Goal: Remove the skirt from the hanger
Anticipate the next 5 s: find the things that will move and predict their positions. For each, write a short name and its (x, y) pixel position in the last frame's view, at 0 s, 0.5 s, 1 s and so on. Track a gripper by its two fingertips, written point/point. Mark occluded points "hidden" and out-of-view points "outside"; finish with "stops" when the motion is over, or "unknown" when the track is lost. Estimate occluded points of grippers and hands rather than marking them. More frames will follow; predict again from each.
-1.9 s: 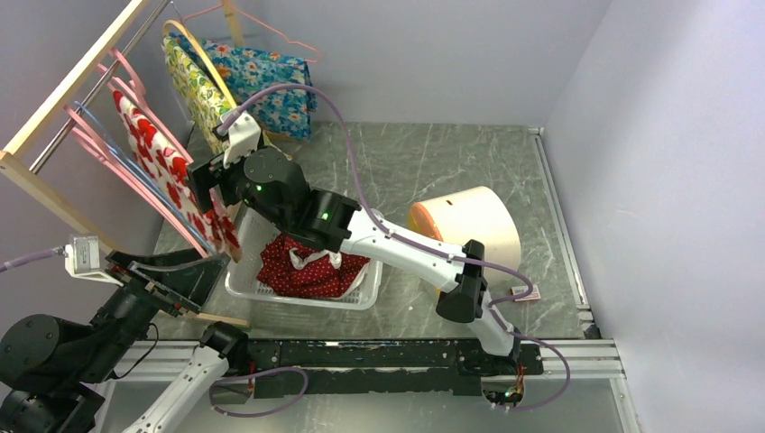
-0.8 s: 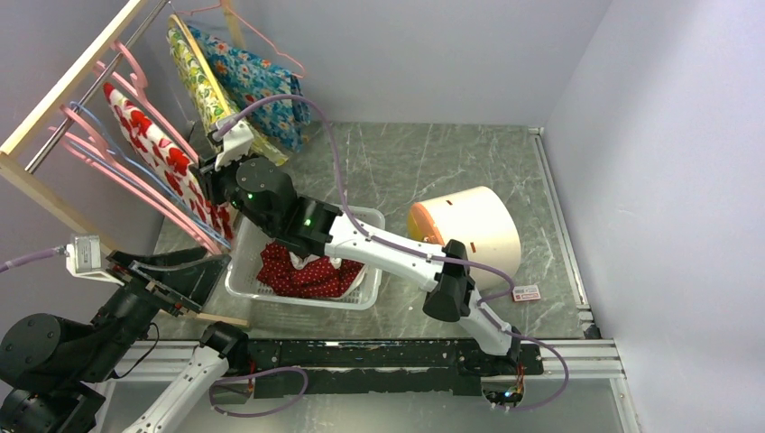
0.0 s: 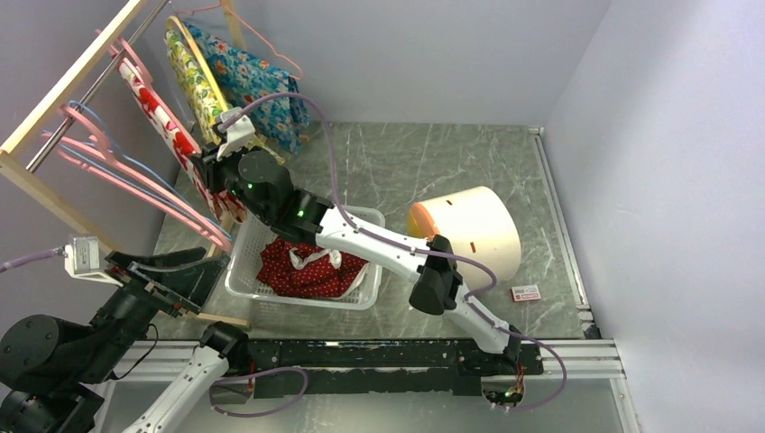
white skirt with red flowers: (183, 144) (152, 154) (120, 155) (180, 167) (243, 182) (296, 205) (297, 213) (296, 221) (296, 225) (296, 219) (295, 217)
thick pink plastic hanger: (161, 111) (139, 117) (115, 102) (174, 115) (235, 131) (282, 153) (285, 171) (285, 177) (285, 182) (281, 176) (276, 174)
robot's left gripper: (205, 247)/(227, 254) (205, 247)/(228, 254) (205, 247)/(227, 254) (201, 248)/(223, 256) (221, 209)/(242, 229) (274, 134)/(299, 150) (278, 108)/(306, 118) (308, 110)/(324, 114) (309, 116)/(315, 117) (302, 106)/(308, 107) (289, 90)/(294, 93)
robot's right gripper: (190, 156)/(195, 154) (189, 162)/(190, 161) (185, 146)/(185, 146) (224, 149)/(224, 149) (291, 168)/(291, 168) (336, 181)/(337, 181) (340, 195)/(340, 194) (336, 201)/(337, 200) (339, 208)/(350, 191) (381, 238)/(401, 208) (377, 258)/(397, 227)

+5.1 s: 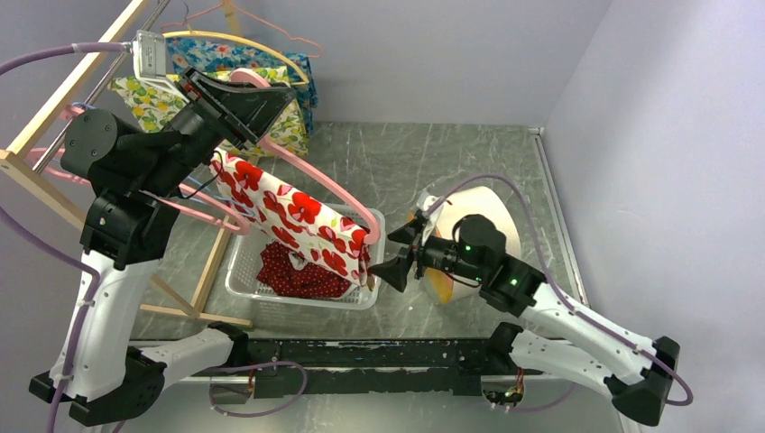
white skirt with red flowers: (294, 216) (294, 219) (292, 218) (289, 223) (296, 231) (308, 217) (370, 208) (412, 200) (401, 211) (376, 227) (350, 230)
thick pink plastic hanger: (275, 173) (275, 175) (271, 177) (269, 181) (275, 188) (274, 192) (267, 221) (265, 224) stops
robot's left gripper: (289, 89)/(294, 92) (289, 90)/(294, 92) (284, 93)/(289, 96) (282, 97)/(286, 101) (291, 110)/(296, 113) (290, 127)/(295, 131) (292, 154)/(297, 157) (291, 155)/(296, 159) (287, 153)/(291, 157) (282, 151)/(286, 156) (277, 151)/(281, 156)
robot's right gripper: (369, 267)/(387, 236) (362, 285)/(373, 252) (365, 288)/(373, 254) (350, 276)/(360, 251) (347, 251)/(353, 234) (354, 186)/(354, 185) (415, 126)/(415, 126) (446, 122)/(446, 122) (403, 149)/(403, 149) (394, 170)/(395, 170) (307, 197)/(307, 197)

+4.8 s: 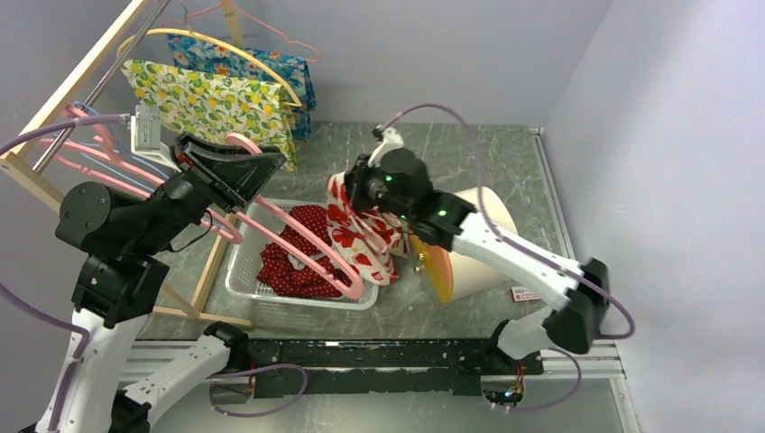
white skirt with red flowers: (362, 230) (336, 231) (311, 234) (327, 235) (336, 237) (320, 250) (311, 256) stops
robot's left gripper: (281, 150)/(285, 155) (275, 151)/(279, 156) (266, 148)/(270, 153) (266, 148)/(270, 153) (274, 149)/(278, 154) (271, 151)/(274, 156) stops
robot's right gripper: (333, 187)/(333, 187) (283, 196)/(283, 196) (244, 233)/(244, 233) (286, 221)/(286, 221) (302, 244)/(304, 244) (309, 238)/(338, 224) (339, 190)/(372, 183) (335, 205)/(356, 200) (323, 212)/(340, 207) (358, 204)/(389, 198) (343, 216)/(362, 213)

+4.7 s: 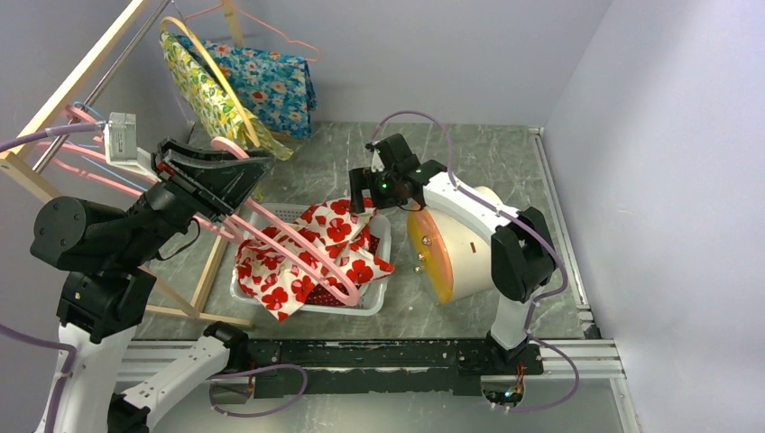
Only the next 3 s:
white skirt with red flowers: (311, 255) (304, 263) (296, 271) (289, 276) (282, 266) stops
white plastic basket: (311, 260) (309, 261) (307, 262) (304, 261) (296, 254) stops
red polka-dot cloth: (318, 261) (316, 262) (315, 263) (312, 262) (304, 254) stops
robot's right gripper: (350, 211)/(379, 206) (341, 213)/(351, 211) (316, 241)/(317, 240) (321, 289)/(322, 288) (315, 285)/(336, 271) (286, 279)/(304, 263) (276, 290)/(290, 280)

